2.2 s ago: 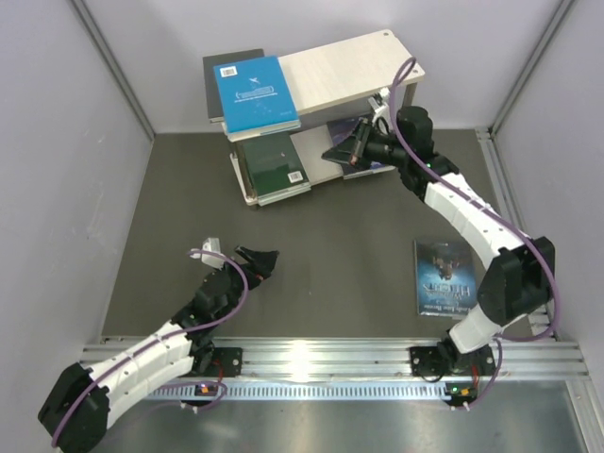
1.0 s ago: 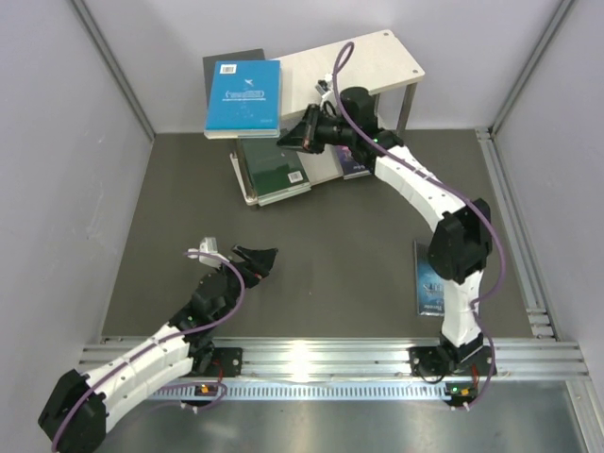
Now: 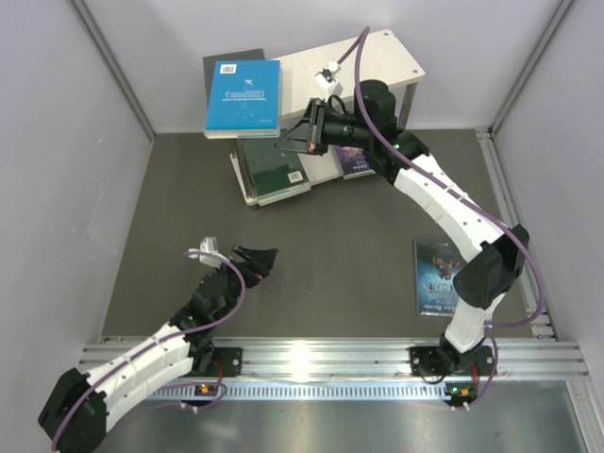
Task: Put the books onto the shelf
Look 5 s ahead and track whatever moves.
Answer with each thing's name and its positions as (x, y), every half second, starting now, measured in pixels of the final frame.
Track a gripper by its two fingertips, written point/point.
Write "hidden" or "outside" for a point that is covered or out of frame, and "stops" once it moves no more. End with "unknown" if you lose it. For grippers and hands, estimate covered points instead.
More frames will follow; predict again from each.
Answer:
bright blue book: (244, 97) (244, 96) (241, 91) (238, 82) stops
dark blue Wuthering Heights book: (445, 278) (445, 278) (445, 278) (445, 278) (445, 278) (445, 278) (443, 279) (428, 283) (418, 293) (417, 295) (413, 295)
robot's left gripper: (261, 259)/(275, 249) (261, 258)/(275, 248) (260, 258)/(275, 248) (260, 257)/(275, 247) (260, 257)/(275, 247) (263, 261)/(280, 252) (316, 268)/(339, 267) (337, 267)/(358, 267) (341, 274)/(363, 276) (357, 302)/(382, 306) (376, 299)/(401, 297)
robot's right gripper: (272, 147)/(272, 147) (262, 154)/(262, 154) (263, 140)/(263, 140) (262, 125)/(262, 125) (272, 138)/(284, 147) (423, 159)/(444, 176) (463, 250)/(478, 278) (422, 236)/(438, 257) (413, 243)/(432, 263) (423, 245)/(445, 265) (411, 240)/(433, 258)

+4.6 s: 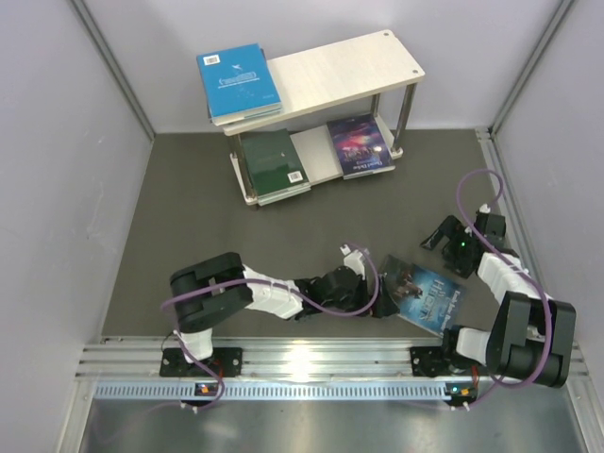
dark blue Wuthering Heights book: (417, 295) (411, 295) (393, 298) (393, 298) (391, 297) (369, 290) (332, 283) (331, 283) (332, 288) (332, 292) (331, 285)
robot's left gripper: (374, 307)/(398, 309) (366, 277)/(389, 270) (320, 251)/(342, 241) (314, 302)/(341, 298) (359, 303)/(384, 297) (329, 265)/(351, 253) (286, 266)/(311, 256) (289, 274)/(315, 267) (314, 259)/(333, 252) (299, 285)/(322, 278) (299, 288)/(321, 280)
robot's right gripper: (422, 245)/(445, 264) (398, 241)/(419, 256) (367, 249)/(388, 261) (390, 248)/(413, 263) (381, 259)/(403, 270) (360, 260)/(383, 269) (342, 267)/(362, 277) (337, 277)/(358, 285) (321, 278)/(328, 292) (325, 288)/(336, 300) (329, 285)/(331, 287)

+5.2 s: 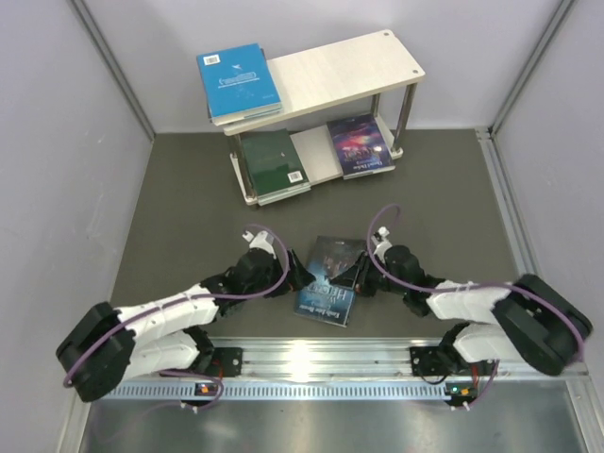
dark blue Wuthering Heights book: (330, 280) (329, 271) (320, 265) (309, 259) (298, 250) (294, 240) (299, 237) (306, 234) (320, 229) (351, 219) (372, 181)
robot's left gripper: (289, 285)/(313, 278) (289, 263)/(306, 260) (314, 258)/(315, 258) (292, 248)/(295, 247) (287, 246)/(289, 244) (280, 235)/(281, 234) (290, 238)/(292, 236) (298, 234)/(299, 232) (301, 230)/(302, 228) (301, 235)/(311, 231) (279, 254)/(301, 250)
robot's right gripper: (331, 282)/(334, 283) (331, 273)/(332, 274) (327, 269)/(327, 269) (339, 269)/(337, 271) (340, 267)/(334, 272) (354, 263)/(353, 263) (341, 262)/(340, 267) (334, 258)/(332, 264) (328, 249)/(328, 251) (373, 232)/(372, 234) (387, 198)/(386, 201)

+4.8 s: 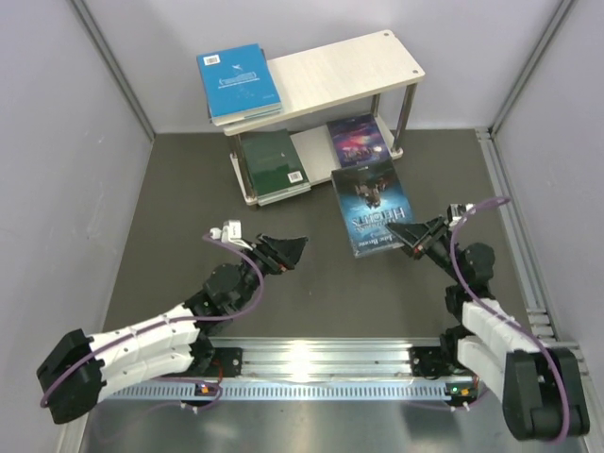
dark blue Wuthering Heights book: (374, 207) (370, 153) (366, 135) (362, 129) (363, 134) stops
robot's left gripper: (288, 240)/(306, 236) (274, 255)/(297, 250) stops
robot's right gripper: (388, 223)/(387, 225) (384, 163)/(384, 166) (376, 144)/(376, 148) (369, 140)/(370, 144) (369, 129)/(370, 149) (376, 137)/(380, 158) (378, 148)/(390, 169) (386, 165)/(390, 172) (385, 159)/(388, 164) (382, 153)/(396, 174) (372, 198)/(388, 201)

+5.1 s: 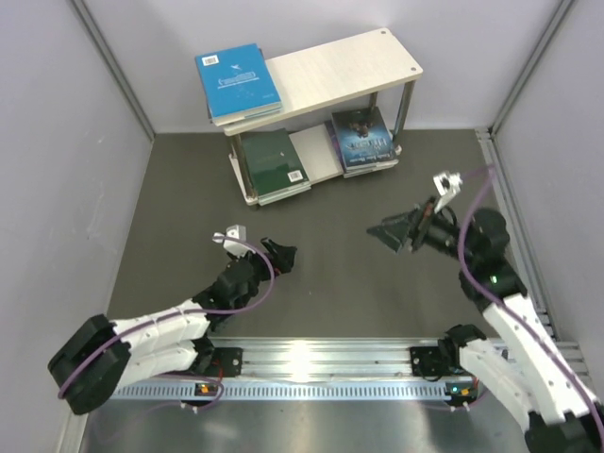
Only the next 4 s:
robot's left gripper: (270, 253)/(294, 246) (205, 245)/(237, 236) (175, 248)/(204, 235) (189, 229)/(219, 222) stops
robot's right gripper: (368, 226)/(383, 219) (374, 250)/(390, 240) (371, 251)/(388, 244) (385, 228)/(412, 230) (401, 233)/(433, 233) (418, 225)/(449, 225) (420, 215)/(451, 214) (423, 211)/(455, 212) (424, 211)/(456, 212)

